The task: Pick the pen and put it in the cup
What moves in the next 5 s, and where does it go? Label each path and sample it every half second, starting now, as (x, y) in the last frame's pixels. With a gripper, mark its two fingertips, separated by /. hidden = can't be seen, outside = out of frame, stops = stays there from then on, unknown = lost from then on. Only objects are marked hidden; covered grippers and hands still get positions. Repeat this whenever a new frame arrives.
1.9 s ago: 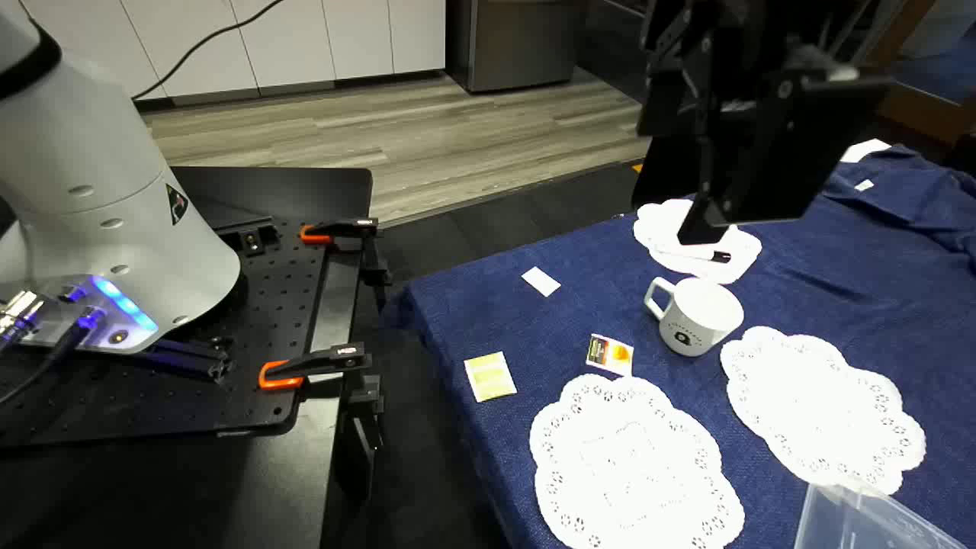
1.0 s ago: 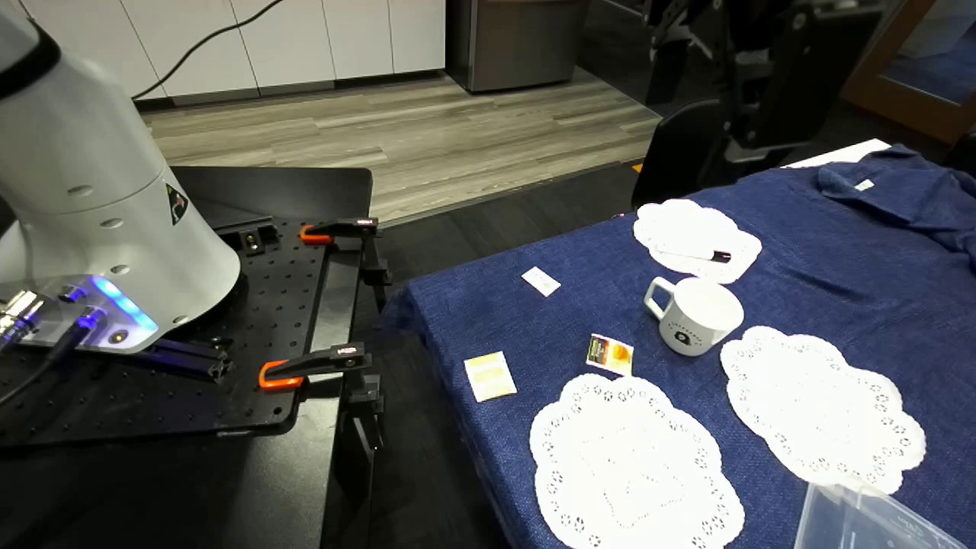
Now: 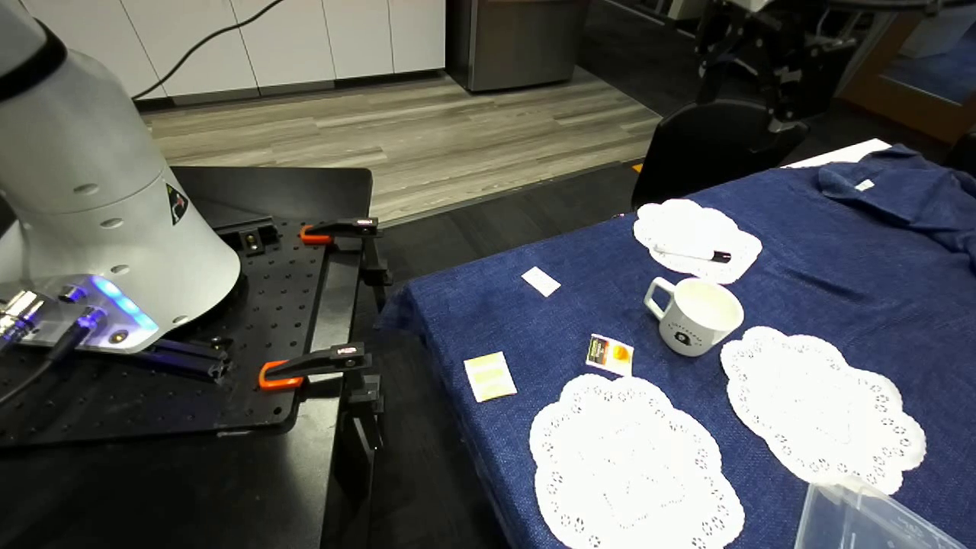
gripper: (762, 145)/(709, 104) (736, 164)/(704, 124) (697, 186)/(681, 149) (685, 194)/(673, 158) (685, 192)/(673, 156) (692, 206)/(681, 171) (689, 234)/(679, 201) (688, 251)/(678, 219) (692, 256)/(682, 224) (689, 254)/(683, 237) (684, 252)/(682, 245)

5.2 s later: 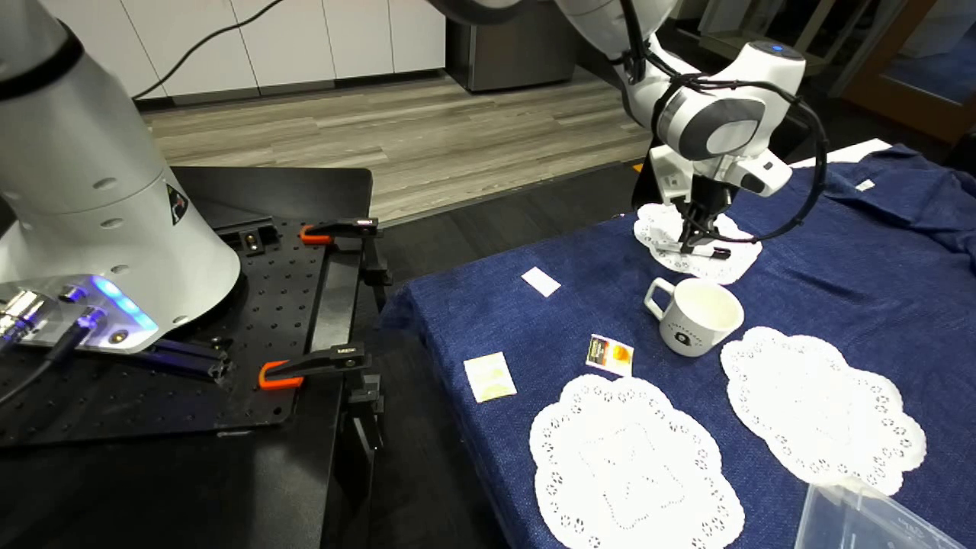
white marker pen with black cap: (691, 250) (712, 229) (740, 206) (756, 195) (745, 200) (739, 204) (754, 205) (755, 208) (750, 216) (760, 228) (751, 252)
gripper: (685, 250)/(683, 243) (705, 229)/(702, 223) (730, 206)/(727, 200) (748, 193)/(745, 187) (726, 203)/(725, 197) (715, 204)/(714, 198) (737, 205)/(738, 200) (731, 209)/(737, 205) (720, 223)/(730, 220) (736, 233)/(747, 231) (724, 263)/(734, 262)

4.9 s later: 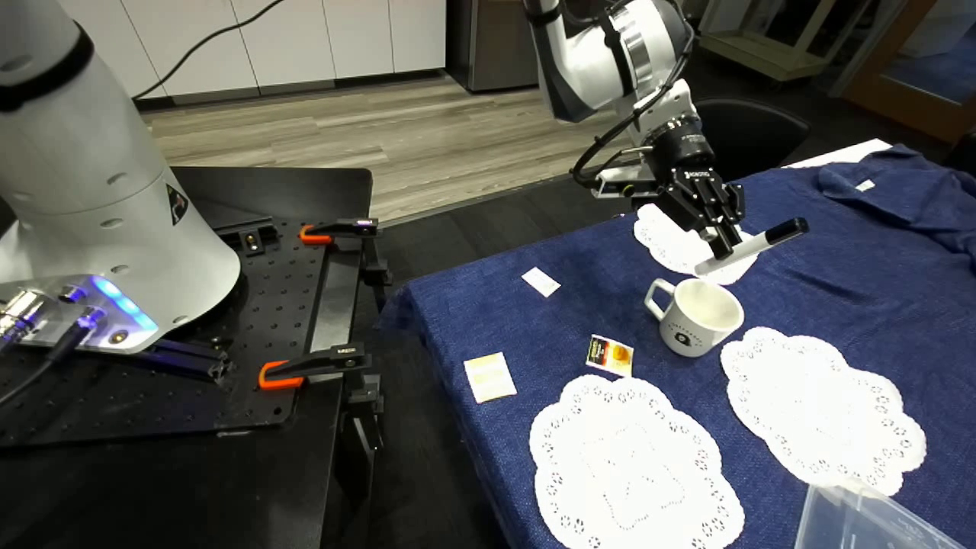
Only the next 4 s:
white marker pen with black cap: (750, 247) (752, 265) (754, 280) (753, 284) (727, 313) stops
gripper: (725, 254)/(736, 253) (731, 277)/(741, 274) (728, 288)/(738, 286) (716, 286)/(750, 278) (711, 285)/(755, 274) (725, 262)/(777, 249) (754, 197)/(825, 182) (808, 137)/(906, 114) (848, 112)/(966, 85)

